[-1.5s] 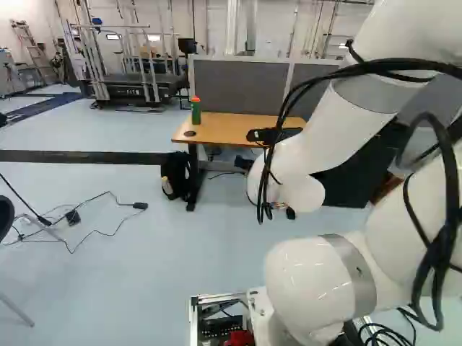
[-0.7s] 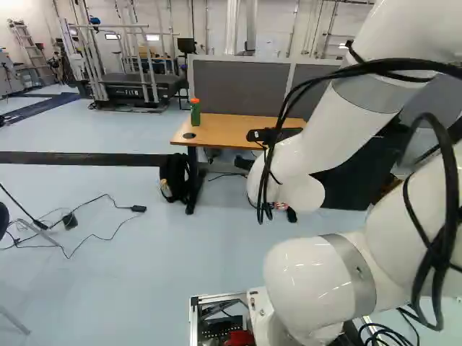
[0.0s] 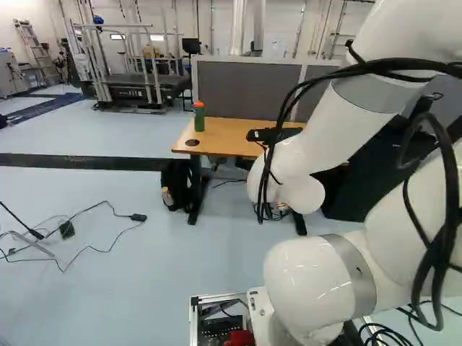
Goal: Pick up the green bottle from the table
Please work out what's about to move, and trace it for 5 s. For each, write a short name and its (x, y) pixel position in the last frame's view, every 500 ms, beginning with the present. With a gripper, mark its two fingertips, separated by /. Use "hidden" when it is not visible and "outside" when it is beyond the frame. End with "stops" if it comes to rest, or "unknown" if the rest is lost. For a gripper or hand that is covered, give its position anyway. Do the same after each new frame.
green bottle with orange cap: (199, 117) (213, 119) (226, 122) (233, 125) (233, 129) (233, 133) stops
robot's right gripper: (238, 158)/(269, 156) (238, 158)/(269, 156) (238, 158)/(269, 156) (238, 158)/(269, 156) (238, 158)/(269, 156) (237, 154)/(268, 153) (235, 150)/(264, 149) (232, 150)/(258, 149) (226, 145)/(251, 143) (223, 140)/(247, 138) (220, 136)/(243, 134)

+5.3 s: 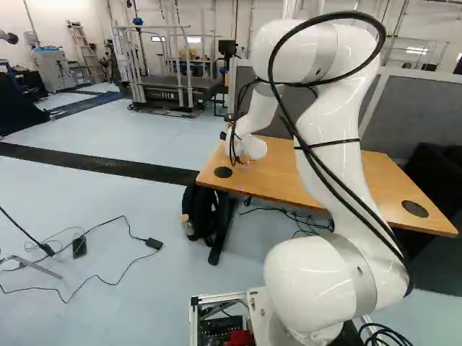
green bottle with orange cap: (233, 136) (234, 135) (235, 134) (237, 133) (239, 132) (243, 133) (246, 136) (249, 140) (250, 141) (250, 143) (254, 153)
robot's right gripper: (220, 134)/(242, 132) (225, 133)/(235, 132) (226, 130)/(236, 129) (228, 128)/(239, 127) (230, 125)/(242, 124) (232, 125)/(244, 124) (234, 129)/(248, 128) (236, 132)/(250, 130) (236, 132)/(250, 130) (237, 133)/(250, 131) (240, 143)/(254, 142)

